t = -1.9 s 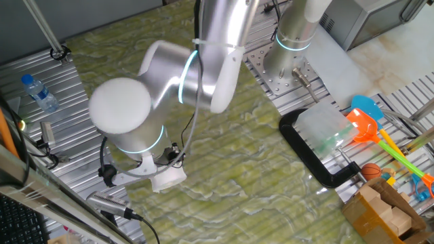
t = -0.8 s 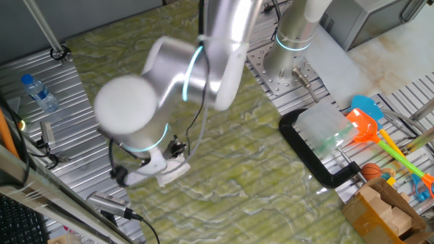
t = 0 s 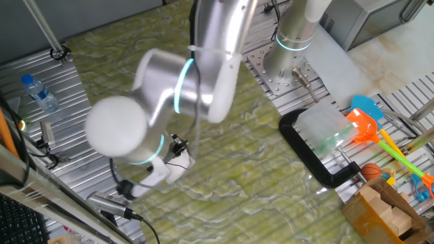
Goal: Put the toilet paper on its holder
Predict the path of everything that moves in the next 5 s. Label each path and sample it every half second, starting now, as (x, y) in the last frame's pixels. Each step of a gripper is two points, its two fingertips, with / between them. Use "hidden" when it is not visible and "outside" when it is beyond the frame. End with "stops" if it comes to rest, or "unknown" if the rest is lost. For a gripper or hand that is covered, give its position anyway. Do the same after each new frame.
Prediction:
white toilet paper roll: (176, 165) (174, 163) (174, 161) (174, 157) (174, 150) (172, 148) (167, 151) (161, 152) (159, 156) (157, 152) (156, 153)
gripper: (180, 151)/(162, 164) (183, 148)/(166, 163) (187, 142)/(172, 158) (177, 151)/(162, 166) (186, 135)/(171, 149) (174, 142)/(159, 156) (169, 144)/(154, 159) (167, 139)/(151, 154) (165, 144)/(150, 158) (163, 141)/(147, 154) (162, 140)/(146, 154)

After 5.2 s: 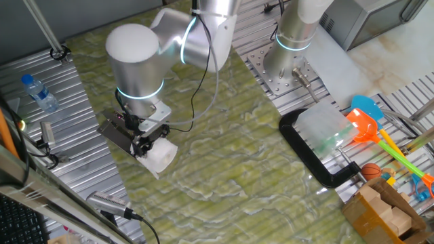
white toilet paper roll: (156, 154) (155, 153) (154, 153) (152, 153) (151, 152) (150, 151) stops

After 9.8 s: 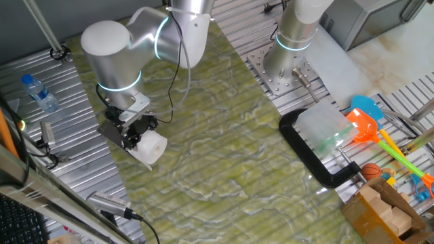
white toilet paper roll: (146, 146) (144, 144) (143, 142) (140, 139) (136, 136) (134, 135) (134, 134) stops
gripper: (152, 135)/(137, 148) (149, 133)/(134, 147) (148, 131)/(133, 145) (144, 129)/(130, 142) (141, 126)/(127, 140) (140, 126)/(126, 139) (139, 123)/(125, 136) stops

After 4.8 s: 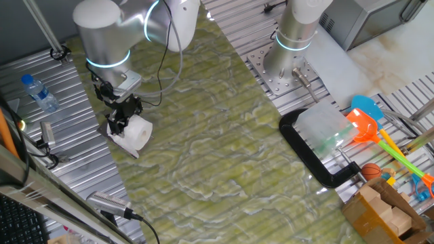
white toilet paper roll: (132, 132) (132, 132) (132, 132) (133, 132) (133, 132) (133, 132) (130, 131) (127, 130) (124, 127) (122, 124) (121, 123)
gripper: (136, 122)/(123, 135) (136, 122)/(123, 135) (137, 122)/(123, 135) (137, 122)/(123, 135) (138, 122)/(123, 135) (137, 123)/(123, 136) (137, 122)/(123, 134) (134, 121)/(119, 133) (129, 119)/(115, 131) (129, 115)/(115, 127) (128, 114)/(114, 125)

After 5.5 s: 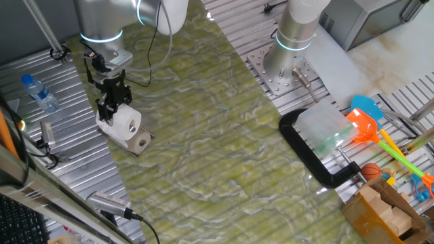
gripper: (126, 113)/(112, 124) (126, 113)/(112, 125) (126, 113)/(113, 124) (128, 109)/(109, 124) (129, 107)/(108, 124) (129, 105)/(108, 122) (129, 104)/(106, 121) (131, 102)/(106, 118) (134, 103)/(106, 118) (138, 105)/(108, 116) (144, 108)/(113, 115)

